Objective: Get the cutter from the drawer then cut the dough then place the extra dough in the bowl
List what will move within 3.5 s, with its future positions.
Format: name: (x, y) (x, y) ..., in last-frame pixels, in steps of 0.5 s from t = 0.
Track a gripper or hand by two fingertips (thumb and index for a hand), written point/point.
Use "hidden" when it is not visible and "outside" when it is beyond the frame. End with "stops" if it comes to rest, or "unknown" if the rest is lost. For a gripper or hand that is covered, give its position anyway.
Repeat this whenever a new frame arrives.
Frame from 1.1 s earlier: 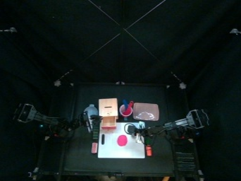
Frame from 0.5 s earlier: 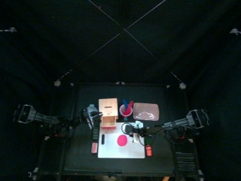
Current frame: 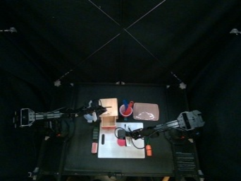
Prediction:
wooden drawer with red front: (109, 122) (109, 122) (109, 122) (109, 122) (109, 122) (109, 122) (108, 122) (108, 115)
left gripper: (107, 111)/(107, 109) (105, 104)/(105, 102) (108, 100)/(107, 98) (108, 99)/(108, 97) stops
right gripper: (122, 138)/(122, 136) (118, 139)/(118, 137) (115, 139)/(115, 136) (111, 137)/(111, 135) (109, 134)/(109, 132) (109, 133)/(109, 131) (108, 131)/(108, 129) (108, 125)/(108, 123)
hand on the left: outside (78, 180)/(81, 173) (80, 177)/(86, 168) (81, 177)/(88, 167) (83, 178)/(90, 169) (85, 179)/(92, 170) stops

